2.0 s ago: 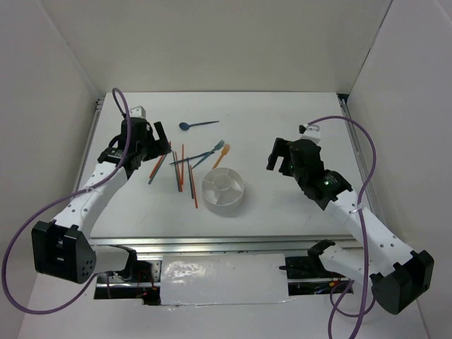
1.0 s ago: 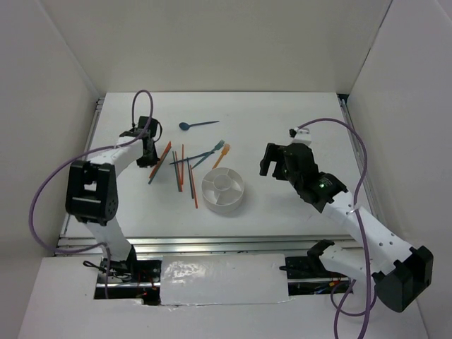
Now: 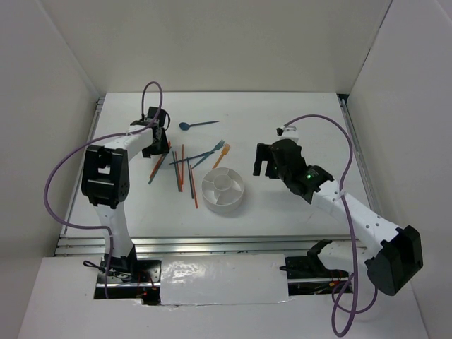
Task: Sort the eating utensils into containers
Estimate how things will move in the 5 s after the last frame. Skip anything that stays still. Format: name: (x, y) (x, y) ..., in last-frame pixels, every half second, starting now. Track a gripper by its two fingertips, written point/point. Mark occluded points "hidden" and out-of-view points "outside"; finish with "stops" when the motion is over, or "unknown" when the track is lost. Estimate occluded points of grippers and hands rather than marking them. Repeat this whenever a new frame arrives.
orange plastic knife: (160, 160) (159, 159) (156, 159) (155, 159) (155, 159) (154, 159) (153, 159) (151, 160) (165, 145) (184, 126) (214, 134)
robot's left gripper: (149, 157)/(162, 154) (150, 159)/(163, 157) (149, 159)/(162, 156) (143, 160)/(159, 157) (138, 158)/(154, 153) (141, 163)/(156, 158) (146, 158)/(154, 156) (148, 156)/(150, 156) (139, 129)/(142, 129) (183, 123)/(185, 123) (214, 132)/(216, 133)
robot's right gripper: (255, 164)/(280, 165) (254, 164)/(279, 165) (252, 165)/(277, 166) (251, 166)/(276, 166) (249, 167)/(274, 167) (249, 168)/(274, 168) (248, 167)/(273, 167) (249, 167)/(273, 167) (250, 164)/(274, 164) (271, 161)/(296, 165) (282, 165)/(308, 171)

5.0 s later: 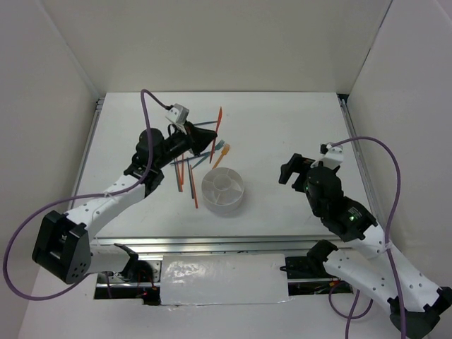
orange plastic knife: (216, 135) (233, 145) (242, 153) (243, 157) (241, 165) (235, 168) (232, 170) stops
teal chopstick: hidden hidden (159, 165) (159, 165) (159, 165) (159, 165) (159, 165) (157, 165) (130, 174) hidden (121, 176)
robot's left gripper: (215, 132)/(216, 133) (234, 143)/(235, 144) (243, 150)/(244, 151) (242, 155)/(243, 156) (240, 162)/(241, 163) (237, 164)/(241, 169) (204, 126)/(220, 132) (137, 162)/(158, 155) (141, 165)/(157, 159) (127, 166)/(148, 159) (108, 174)/(129, 168)

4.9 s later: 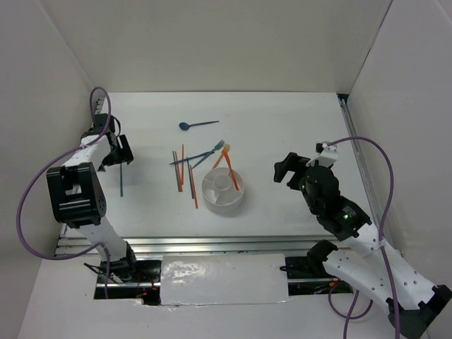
teal chopstick: (121, 176) (121, 176) (122, 175) (127, 165) (171, 132) (204, 134) (221, 151) (228, 167) (230, 174) stops
robot's left gripper: (105, 170)/(127, 163) (109, 177)/(126, 172) (121, 173)/(122, 173) (126, 165)/(126, 165) (171, 122)/(171, 122) (206, 134)/(206, 134) (223, 151)/(223, 151) (225, 159)/(227, 161) (215, 150)/(222, 156) (151, 142)/(163, 138) (161, 171)/(172, 167)
robot's right gripper: (276, 163)/(301, 168) (276, 162)/(300, 167) (276, 162)/(300, 167) (277, 162)/(301, 167) (282, 164)/(306, 171) (286, 167)/(310, 175) stops

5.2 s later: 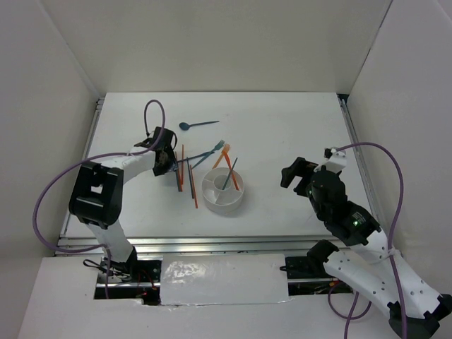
teal chopstick: (176, 171) (176, 171) (175, 172) (175, 172) (175, 172) (175, 172) (171, 172) (171, 172) (171, 172) (169, 172) (169, 163)
robot's left gripper: (163, 173)/(174, 169) (168, 174)/(179, 171) (167, 174)/(178, 171) (165, 169)/(177, 166) (165, 173)/(176, 170) (166, 175)/(176, 172) (166, 174)/(178, 171) (162, 174)/(178, 171) (159, 173)/(173, 169) (164, 173)/(170, 171) (160, 170)/(160, 170)

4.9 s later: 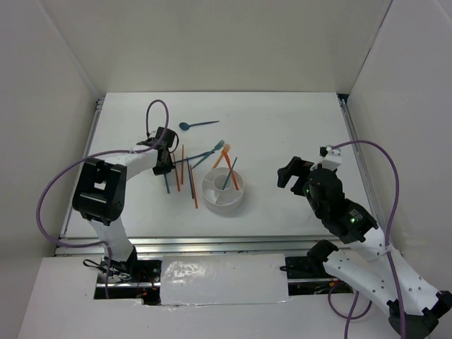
teal chopstick: (165, 173) (187, 127) (223, 147) (230, 157) (231, 164) (228, 169) stops
robot's left gripper: (164, 172)/(164, 172) (181, 128)/(181, 128) (224, 148)/(224, 148) (228, 157)/(228, 157) (226, 163)/(231, 167) (200, 143)/(210, 147) (161, 166)/(178, 161) (163, 177)/(177, 173) (165, 175)/(178, 171) (165, 174)/(180, 169) (168, 171)/(179, 167)

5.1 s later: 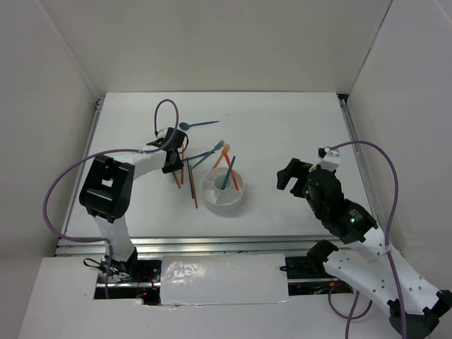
orange chopstick: (172, 169) (164, 165) (191, 139) (223, 145) (231, 156) (229, 166) (221, 171) stops
orange chopstick: (182, 165) (182, 165) (182, 165) (182, 165) (182, 165) (182, 165) (182, 165) (182, 165) (182, 165) (180, 164) (170, 162)
robot's left gripper: (169, 170)/(176, 168) (160, 163)/(160, 163) (183, 132)/(183, 132) (222, 150)/(222, 150) (229, 160)/(229, 160) (225, 166)/(230, 170) (194, 127)/(202, 129) (175, 154)/(187, 152) (175, 154)/(186, 153) (179, 154)/(181, 154) (166, 145)/(166, 145)

